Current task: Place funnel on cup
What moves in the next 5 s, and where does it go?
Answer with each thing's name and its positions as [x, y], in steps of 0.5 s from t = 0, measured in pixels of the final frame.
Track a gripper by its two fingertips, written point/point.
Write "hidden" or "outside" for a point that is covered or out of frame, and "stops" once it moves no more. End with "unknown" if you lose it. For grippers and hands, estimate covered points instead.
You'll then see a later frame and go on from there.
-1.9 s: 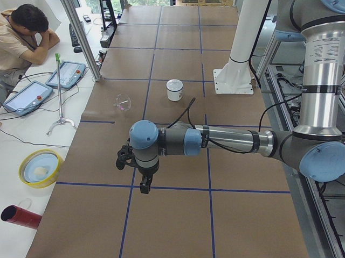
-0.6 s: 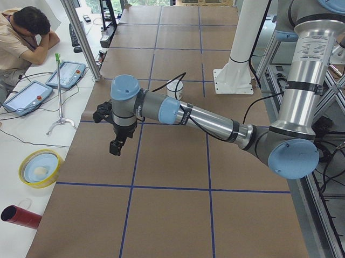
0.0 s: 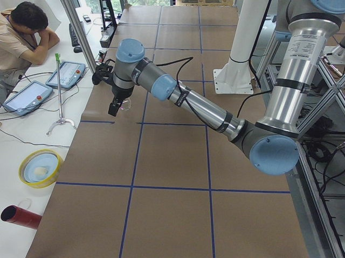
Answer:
robot's left gripper: [114, 115]/[123, 100] [145, 92]/[148, 78] [166, 77]/[165, 67] [174, 81]/[171, 72] [176, 84]/[173, 75] [174, 85]/[172, 76] [175, 86]/[172, 77] [175, 86]/[172, 77] [175, 86]/[172, 78] stops

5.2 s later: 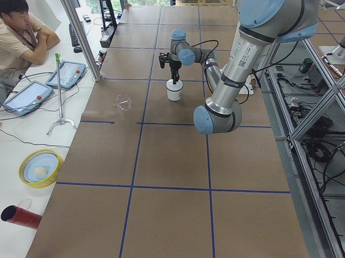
white round lid: [174, 84] [176, 85] [177, 86] [178, 88] [176, 99] [174, 111] [173, 113] stops
robot's left gripper: [175, 85]/[173, 80] [175, 83]/[174, 80] [175, 78]/[174, 74] [178, 87]/[179, 83] [174, 107]/[175, 103] [173, 113]/[173, 109] [173, 113]/[173, 109] [172, 113]/[173, 109] [172, 113]/[172, 109] [170, 109]/[171, 98] [158, 92]/[155, 80]

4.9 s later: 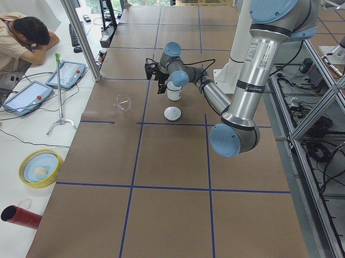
clear funnel: [123, 102] [123, 102] [123, 102] [123, 102] [123, 102] [123, 102] [122, 98] [120, 94] [129, 75] [141, 65] [153, 64]
robot's left gripper: [159, 94]/[157, 82] [145, 89]/[138, 77] [133, 97]/[124, 87] [129, 102]/[119, 93] [125, 102]/[116, 93] [122, 100]/[115, 94] [120, 98]/[117, 94] [116, 90]/[116, 90] [122, 69]/[122, 69] [139, 48]/[138, 48] [156, 46]/[156, 45]

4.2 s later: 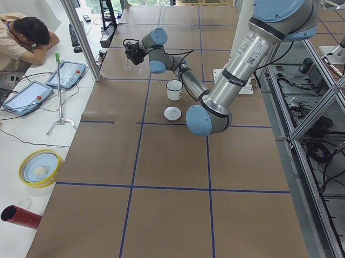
clear funnel: [134, 65] [146, 64] [158, 63] [169, 63] [167, 71] [170, 77] [173, 81] [174, 84] stops
robot's left gripper: [129, 59]/[128, 58] [147, 45]/[146, 45] [162, 49]/[161, 49] [164, 57]/[164, 57] [164, 66]/[163, 66] [170, 71]/[170, 71] [172, 76]/[172, 75] [173, 79]/[173, 79] stops

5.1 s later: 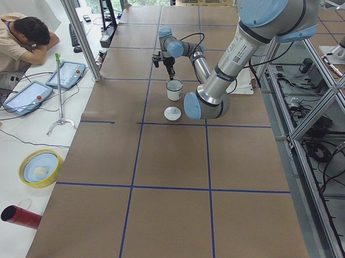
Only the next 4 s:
robot's left gripper: [172, 80]/[172, 80] [171, 76]/[169, 69] [155, 82]/[156, 71] [138, 117]/[145, 104] [150, 163]/[154, 146] [167, 184]/[170, 164] [168, 187]/[171, 167] stops

